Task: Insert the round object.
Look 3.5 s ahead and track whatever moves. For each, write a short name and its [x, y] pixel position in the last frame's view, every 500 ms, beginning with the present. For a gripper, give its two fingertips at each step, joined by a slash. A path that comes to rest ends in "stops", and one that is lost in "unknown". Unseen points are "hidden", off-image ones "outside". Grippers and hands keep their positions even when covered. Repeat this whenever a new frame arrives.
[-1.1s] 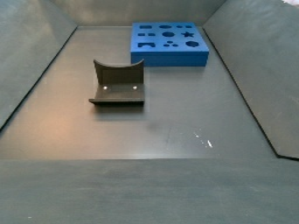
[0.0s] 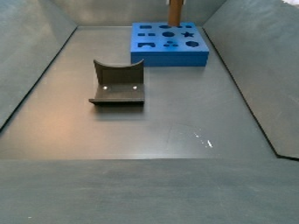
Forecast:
brown cylindrical peg: [175, 9] [171, 14] [168, 18] [170, 19] [171, 23] [171, 25] [171, 27] [172, 29]
robot gripper: [168, 5]/[184, 5] [164, 11]/[180, 11] [161, 16]/[177, 16] [162, 17]/[179, 17] [164, 22]/[179, 22] [164, 25]/[179, 25] [164, 26]/[179, 27] [164, 30]/[179, 30]

